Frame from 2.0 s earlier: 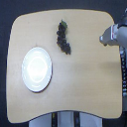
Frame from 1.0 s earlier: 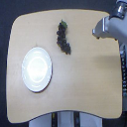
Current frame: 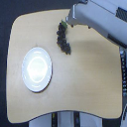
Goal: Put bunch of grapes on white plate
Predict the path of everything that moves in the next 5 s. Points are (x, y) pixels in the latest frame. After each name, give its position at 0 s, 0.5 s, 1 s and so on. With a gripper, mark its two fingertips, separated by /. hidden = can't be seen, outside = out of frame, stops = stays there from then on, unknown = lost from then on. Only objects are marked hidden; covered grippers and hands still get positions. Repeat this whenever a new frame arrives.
bunch of dark grapes: (63, 38) (63, 38) (63, 38) (63, 38) (63, 38) (63, 38) (63, 38) (64, 39) (66, 39) (67, 39) (68, 38)
robot gripper: (72, 26)/(89, 27) (60, 24)/(77, 26) (54, 26)/(71, 27) (52, 26)/(69, 28) (54, 30)/(70, 31) (56, 33)/(71, 34) (57, 32)/(69, 33) (60, 31)/(67, 32) (62, 30)/(68, 31) (64, 29)/(69, 30) (65, 29)/(70, 29)

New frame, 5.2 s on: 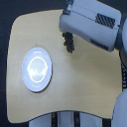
bunch of dark grapes: (69, 37) (66, 38) (60, 46) (48, 59) (35, 72) (28, 76) (27, 74) (28, 72) (30, 69) (31, 67) (32, 64)
robot gripper: (65, 29)/(70, 30) (62, 29)/(67, 30) (56, 37)/(61, 38) (43, 51)/(49, 51) (31, 65)/(37, 64) (25, 70)/(30, 69) (24, 68)/(29, 67) (25, 65)/(30, 64) (26, 63)/(32, 63) (26, 61)/(34, 61) (25, 59)/(38, 60)

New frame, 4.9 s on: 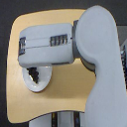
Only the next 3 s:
robot gripper: (26, 60)/(36, 60) (28, 51)/(44, 51) (34, 37)/(52, 39) (46, 29)/(64, 31) (66, 29)/(83, 31) (83, 33)/(100, 35) (91, 37)/(108, 38)

